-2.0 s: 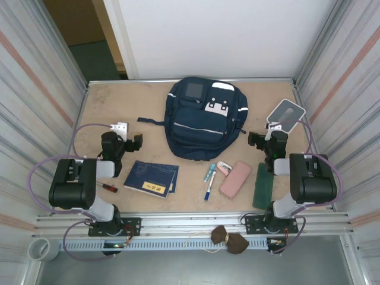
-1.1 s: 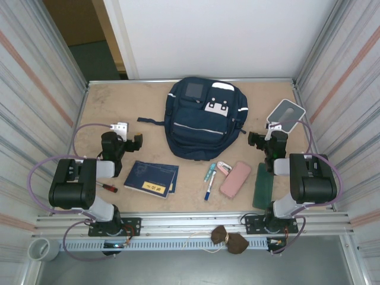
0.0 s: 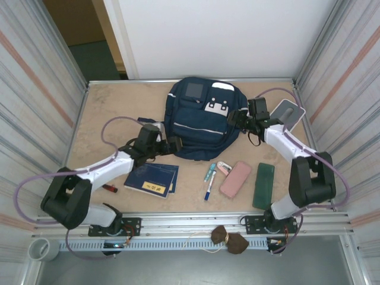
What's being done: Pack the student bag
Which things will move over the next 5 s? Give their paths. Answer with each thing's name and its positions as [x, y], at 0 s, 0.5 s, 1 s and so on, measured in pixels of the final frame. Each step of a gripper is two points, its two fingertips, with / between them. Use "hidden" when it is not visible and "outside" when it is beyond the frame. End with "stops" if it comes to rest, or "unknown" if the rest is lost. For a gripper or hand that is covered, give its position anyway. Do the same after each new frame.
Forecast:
navy backpack: [204, 118] [204, 118] [195, 117] [186, 115] [180, 114] [177, 114] [173, 114] [172, 113] [178, 112] [186, 111] [188, 112]
robot's left gripper: [161, 146]/[179, 143] [176, 150]/[187, 148] [158, 137]/[162, 135] [133, 126]/[144, 121] [167, 154]/[180, 156] [176, 153]/[187, 160] [178, 145]/[188, 150] [177, 134]/[185, 136] [180, 135]/[181, 135] [170, 141]/[170, 141] [180, 148]/[180, 148]
robot's right gripper: [233, 118]/[250, 124] [233, 131]/[239, 136] [210, 133]/[213, 134] [219, 125]/[228, 131] [210, 132]/[211, 132] [203, 119]/[203, 119] [195, 119]/[195, 120] [194, 120]/[195, 120] [201, 122]/[202, 122] [216, 124]/[216, 124] [221, 118]/[225, 123]

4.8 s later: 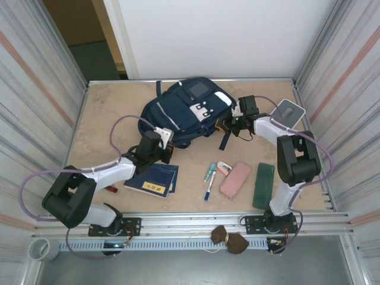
navy backpack: [186, 113] [190, 112] [192, 115] [196, 116] [197, 115] [198, 115] [199, 117] [201, 118] [202, 120] stops
robot's left gripper: [172, 147]/[172, 147] [189, 148]/[189, 148] [197, 151]/[198, 152] [191, 150]/[191, 150] [177, 149]/[178, 149] [180, 142]/[180, 142] [177, 141]/[177, 141] [166, 138]/[166, 138] [179, 144]/[179, 144] [175, 145]/[175, 145] [174, 148]/[175, 148]
robot's right gripper: [217, 125]/[217, 125] [223, 121]/[231, 132] [208, 131]/[217, 138] [216, 135]/[216, 135] [219, 127]/[225, 129] [190, 140]/[201, 129] [191, 138]/[192, 137] [205, 138]/[209, 133] [189, 140]/[195, 130] [194, 141]/[194, 141] [188, 153]/[192, 146]

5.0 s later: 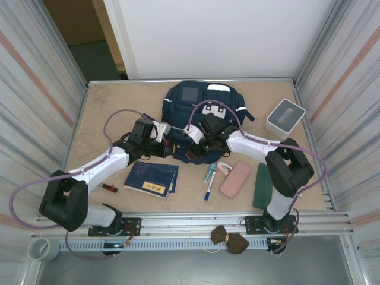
navy backpack: [202, 121] [202, 122] [202, 122] [201, 121] [199, 121] [198, 121] [197, 118] [195, 117] [192, 118] [189, 119] [183, 117]
robot's left gripper: [174, 148]/[175, 149] [164, 145]/[164, 145] [156, 132]/[156, 132] [152, 122]/[156, 121] [153, 127]/[166, 126] [169, 132]/[181, 132] [169, 121]/[181, 126] [186, 110]/[192, 123] [191, 119]/[193, 123] [186, 107]/[186, 108] [179, 103]/[180, 103]
robot's right gripper: [188, 153]/[192, 146] [195, 149]/[196, 149] [196, 146]/[196, 146] [191, 141]/[191, 140] [207, 132]/[218, 129] [214, 135]/[221, 137] [216, 124]/[216, 124] [214, 104]/[214, 104] [210, 105]/[210, 105] [218, 107]/[226, 113] [224, 136]/[240, 140]

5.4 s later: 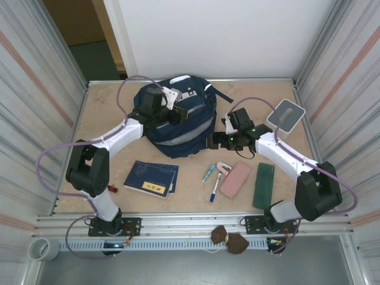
navy book with yellow label: [150, 179] [150, 179] [152, 179] [164, 176] [175, 176] [174, 176] [172, 176] [171, 175] [170, 175] [170, 175] [174, 163]
blue book with yellow label: [156, 177] [156, 177] [157, 177] [162, 176] [164, 175] [163, 175] [163, 175] stops
robot's left gripper: [178, 109]/[187, 113] [129, 151]/[144, 148] [130, 175]/[142, 169] [147, 186]/[158, 184] [160, 187]/[172, 187] [151, 173]/[165, 175] [155, 169]/[168, 169] [160, 183]/[170, 184] [148, 164]/[161, 164] [156, 176]/[166, 176] [159, 179]/[169, 179]
robot's right gripper: [210, 144]/[226, 144] [167, 172]/[181, 167] [160, 182]/[174, 179] [170, 164]/[181, 164] [186, 156]/[200, 155] [184, 180]/[199, 181] [179, 178]/[194, 182] [180, 174]/[191, 177] [181, 172]/[192, 176] [178, 170]/[188, 174] [185, 167]/[186, 167]

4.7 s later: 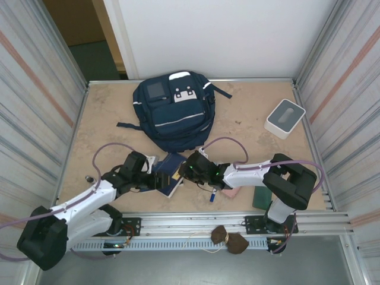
navy book with yellow label: [170, 175] [177, 156] [183, 139] [185, 124] [193, 111] [208, 106] [216, 113] [225, 119] [217, 120] [199, 117] hidden
robot's left gripper: [159, 180]/[169, 181] [153, 168]/[165, 168] [167, 140]/[172, 140] [173, 130]/[173, 130] [177, 120]/[177, 120] [169, 111]/[179, 112] [178, 119]/[186, 129] [181, 121]/[186, 131] [184, 116]/[185, 117] [180, 93]/[180, 93] [177, 88]/[177, 88]
robot's right gripper: [181, 170]/[186, 172] [190, 162]/[190, 163] [195, 125]/[196, 125] [199, 120]/[204, 122] [191, 118]/[195, 120] [223, 111]/[223, 112] [233, 119]/[234, 119] [234, 123]/[234, 124] [233, 130]/[233, 130] [207, 125]/[207, 126] [180, 101]/[186, 106]

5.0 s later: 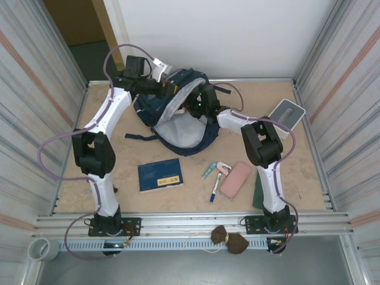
navy backpack: [178, 112] [195, 120] [198, 126] [189, 113] [181, 100] stops
teal highlighter: [209, 170] [209, 170] [206, 166] [198, 153] [191, 140] [191, 140] [191, 140] [193, 140] [197, 152] [199, 162] [200, 167]
robot's left gripper: [177, 88]/[177, 88] [186, 98]/[190, 101] [160, 117]/[173, 118] [143, 133]/[158, 132] [131, 165]/[147, 159] [134, 171]/[149, 165] [135, 172]/[150, 166] [135, 171]/[150, 166] [135, 171]/[150, 166] [135, 171]/[150, 166] [137, 175]/[151, 169]
robot's right gripper: [180, 101]/[185, 106] [203, 117]/[212, 121] [200, 144]/[213, 145] [199, 127]/[213, 129] [176, 167]/[191, 165] [186, 141]/[197, 141] [189, 141]/[196, 140] [193, 145]/[195, 144] [201, 158]/[203, 158] [194, 163]/[205, 160] [172, 172]/[184, 170]

